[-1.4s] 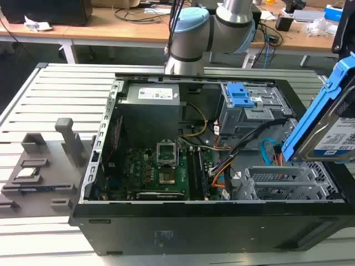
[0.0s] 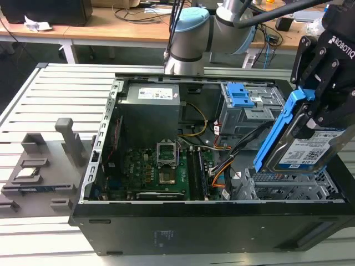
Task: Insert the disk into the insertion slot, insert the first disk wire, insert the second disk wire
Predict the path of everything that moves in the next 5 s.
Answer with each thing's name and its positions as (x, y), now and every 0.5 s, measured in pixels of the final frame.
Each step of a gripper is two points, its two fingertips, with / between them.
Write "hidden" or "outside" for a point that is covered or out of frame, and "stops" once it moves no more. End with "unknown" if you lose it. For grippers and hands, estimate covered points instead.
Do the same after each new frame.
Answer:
hard disk in blue caddy: (308, 134) (305, 138) (302, 143) (300, 148) (297, 153) (294, 157) (291, 161) (286, 168) (272, 188) (270, 192) (270, 192)
black two-finger gripper: (300, 136)/(296, 129) (297, 141)/(293, 134) (294, 146)/(291, 138) (291, 150)/(288, 143) (288, 155)/(285, 147) (286, 159)/(283, 151) (283, 163)/(280, 155) (281, 166)/(278, 156) (279, 167)/(273, 149) (278, 164)/(273, 151) (277, 161)/(274, 154)

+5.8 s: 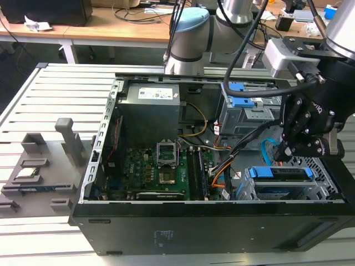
black two-finger gripper: (281, 161)/(277, 156) (283, 158)/(280, 153) (286, 155)/(283, 150) (289, 151)/(286, 147) (291, 148)/(288, 144) (292, 148)/(289, 144) (292, 150)/(289, 145) (291, 151)/(289, 146) (291, 152)/(288, 147) (293, 160)/(290, 155) (296, 167)/(292, 163)

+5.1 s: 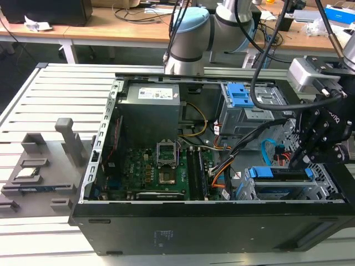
black two-finger gripper: (296, 169)/(293, 164) (296, 171)/(292, 166) (295, 172)/(292, 167) (295, 172)/(292, 167) (299, 165)/(295, 161) (302, 158)/(299, 154) (306, 152)/(302, 147) (310, 145)/(306, 140) (310, 146)/(305, 139) (310, 148)/(304, 137) (310, 150)/(303, 135)

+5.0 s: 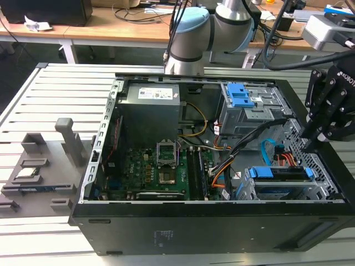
blue SATA data cable: (268, 149) (268, 149) (268, 149) (268, 149) (268, 149) (269, 150) (269, 151) (269, 152) (272, 153) (274, 154) (275, 155)
black two-finger gripper: (310, 150)/(303, 135) (301, 151)/(295, 138) (293, 152)/(287, 141) (284, 153)/(279, 144) (277, 155)/(273, 148) (277, 157)/(273, 151) (278, 160)/(274, 154) (278, 163)/(274, 157) (280, 166)/(277, 161) (283, 169)/(280, 164) (285, 169)/(281, 163)

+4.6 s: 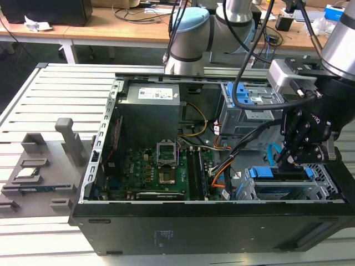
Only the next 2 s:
black two-finger gripper: (284, 170)/(281, 165) (285, 168)/(281, 162) (287, 166)/(282, 159) (288, 165)/(283, 156) (289, 163)/(283, 154)

